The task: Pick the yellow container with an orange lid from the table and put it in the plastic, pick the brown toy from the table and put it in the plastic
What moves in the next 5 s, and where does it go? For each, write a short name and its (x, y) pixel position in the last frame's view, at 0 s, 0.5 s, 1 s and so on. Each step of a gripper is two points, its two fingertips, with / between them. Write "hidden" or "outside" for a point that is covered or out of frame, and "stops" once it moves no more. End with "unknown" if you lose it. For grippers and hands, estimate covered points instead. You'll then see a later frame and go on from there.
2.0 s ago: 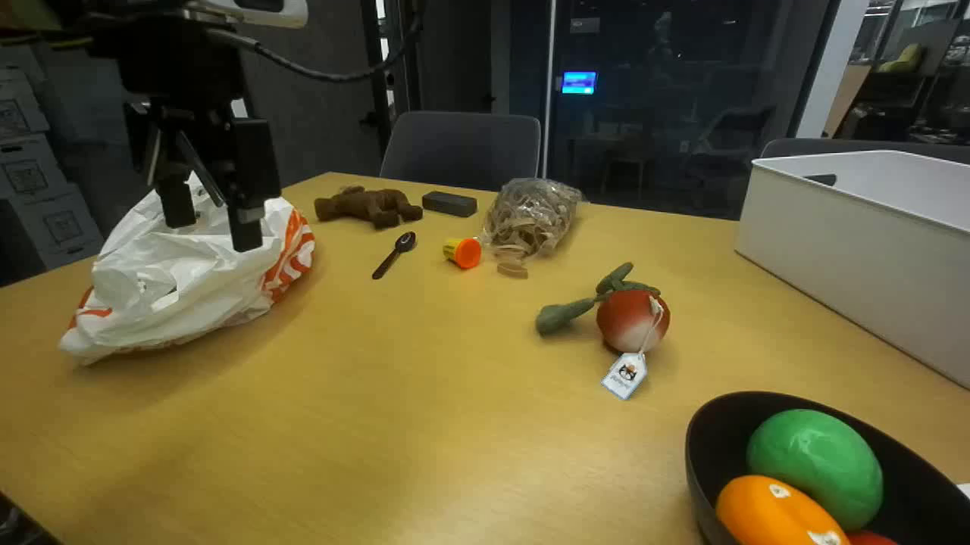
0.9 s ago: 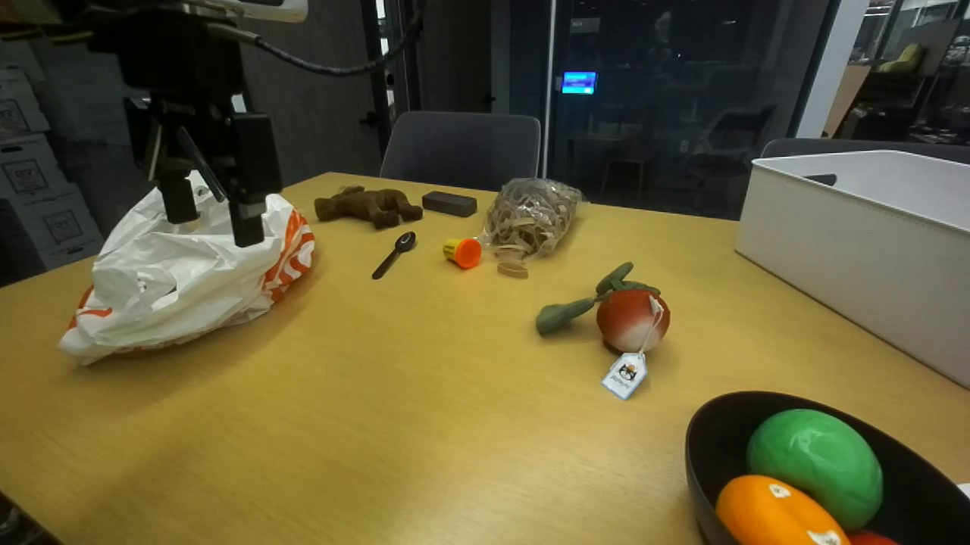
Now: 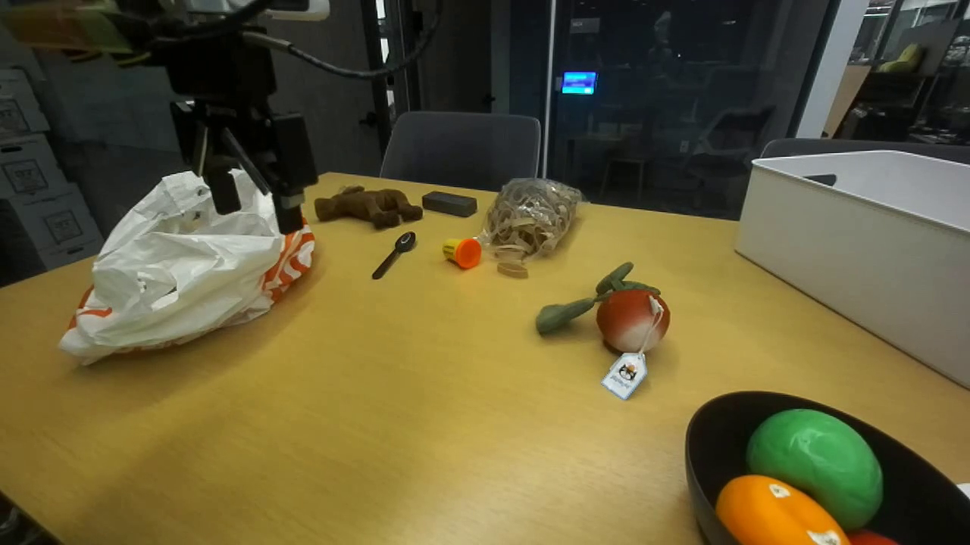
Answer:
yellow container with orange lid: (462, 253) (462, 253) (462, 253) (462, 253) (462, 253) (462, 253) (462, 253) (464, 247) (468, 238) (471, 229) (417, 182)
gripper: (292, 231)/(233, 215) (363, 207)/(313, 196) (399, 177)/(353, 173) (406, 207)/(362, 199) (432, 227)/(387, 214) (436, 238)/(391, 225) (449, 239)/(407, 228) (485, 254)/(446, 246) (486, 255)/(462, 250) (491, 238)/(466, 234) (450, 178)/(416, 176)

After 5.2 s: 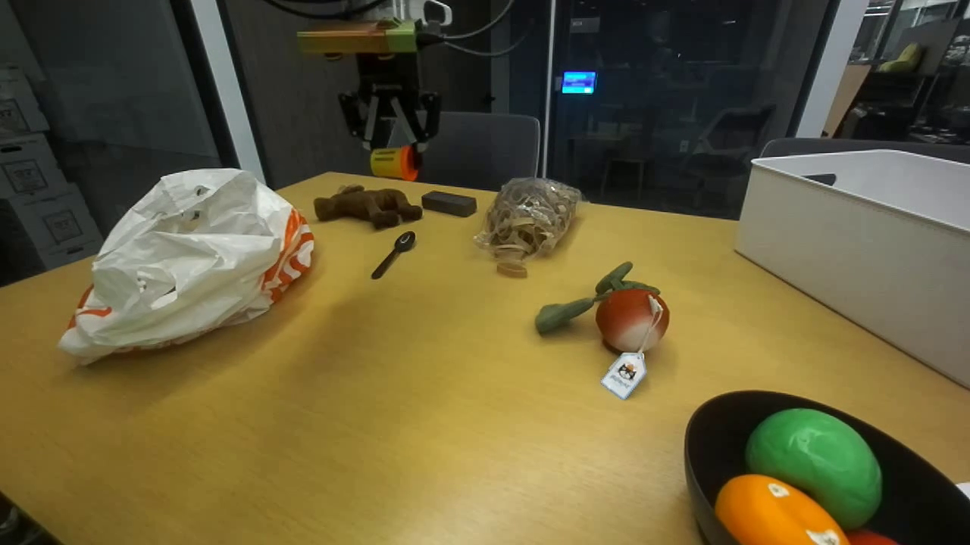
yellow container with orange lid: (394, 162) (304, 168) (239, 181) hidden hidden hidden hidden hidden hidden hidden hidden
gripper: (418, 168)/(383, 168) (327, 173)/(287, 176) (259, 180)/(213, 186) (223, 202)/(176, 208) (246, 183)/(175, 189) (289, 117)/(228, 121) (288, 126)/(227, 131) (308, 121)/(256, 127) (356, 153)/(311, 156) (378, 171)/(337, 172) (382, 179)/(341, 180)

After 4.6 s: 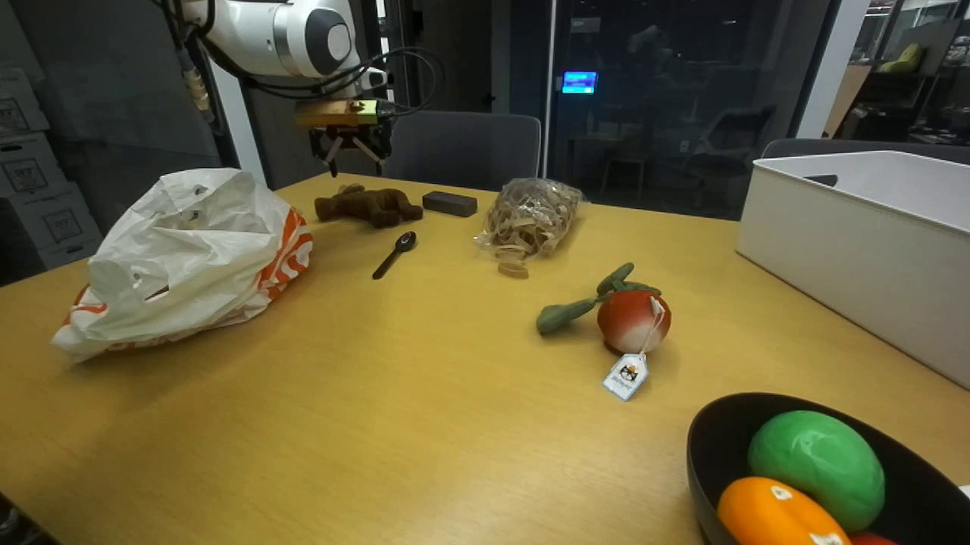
brown plush toy: (368, 206) (368, 206) (373, 205) (377, 204) (382, 201) (384, 186) (378, 142) (346, 94) (286, 83) (235, 116) (193, 149)
gripper: (380, 175)/(339, 176) (381, 178)/(340, 180) (375, 198)/(335, 201) (396, 205)/(365, 212) (389, 209)/(379, 211) (389, 200)/(385, 200) (381, 137)/(377, 137) (353, 94)/(347, 93) (286, 79)/(279, 76) (215, 109)/(206, 103) (207, 154)/(200, 150)

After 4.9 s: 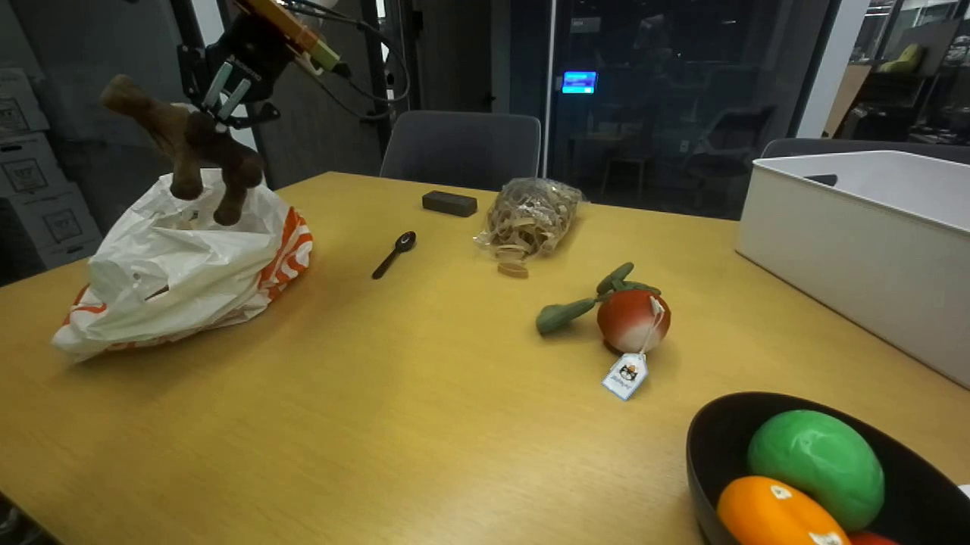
brown plush toy: (191, 145) (209, 171) (226, 197) (242, 221) (241, 225) (239, 230) stops
gripper: (200, 146)/(192, 141) (218, 183)/(211, 180) (221, 187)/(214, 183) (259, 205)/(236, 198) (313, 193)/(262, 179) (387, 171)/(339, 163) (415, 165)/(375, 159) (435, 177)/(400, 174) (432, 181)/(398, 177) (436, 168)/(397, 167) (406, 169)/(358, 167)

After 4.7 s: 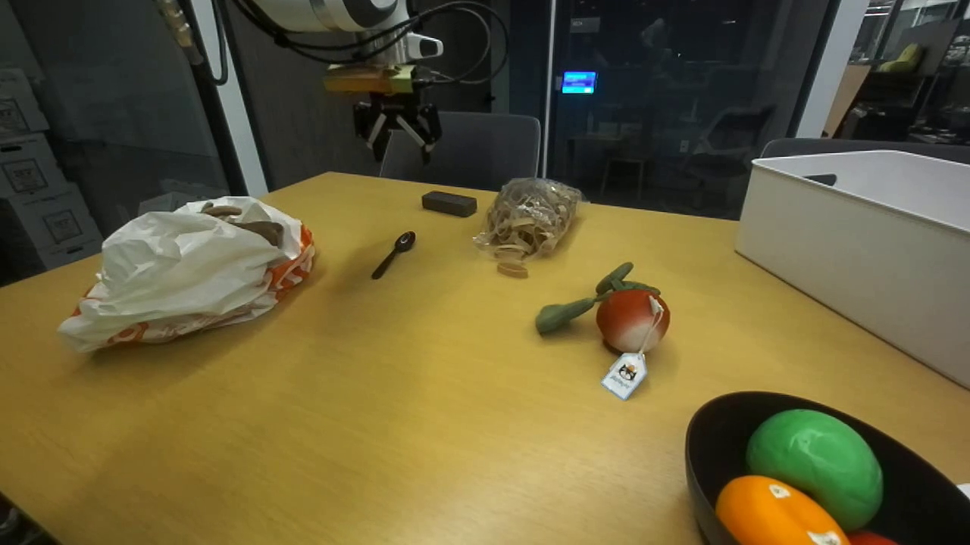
brown plush toy: (238, 233) (238, 233) (238, 233) (238, 233) (238, 233) (237, 234) (235, 237) (236, 236) (241, 230) (246, 218) (243, 205)
white and orange plastic bag: (191, 272) (191, 272) (191, 272) (191, 272) (191, 272) (191, 273) (189, 277) (189, 274) (197, 267) (222, 249) (253, 225)
gripper: (427, 164)/(383, 162) (388, 181)/(338, 181) (359, 188)/(308, 191) (337, 193)/(288, 201) (313, 197)/(264, 207) (298, 218)/(247, 227) (287, 226)/(242, 232) (281, 230)/(266, 232) (281, 219)/(277, 219) (285, 177)/(281, 178) (294, 135)/(289, 135)

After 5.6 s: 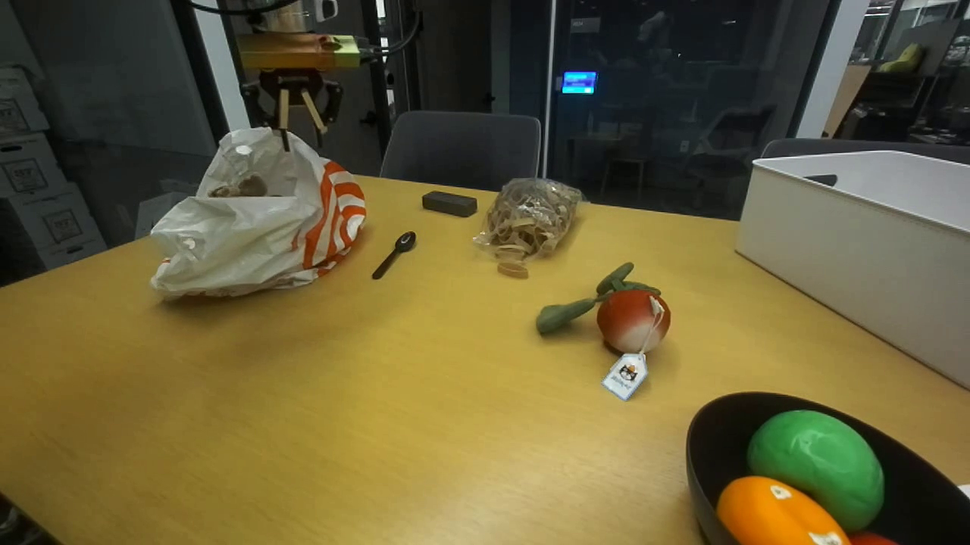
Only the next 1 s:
gripper: (319, 146)/(290, 149) (339, 117)/(280, 125) (312, 123)/(248, 131)

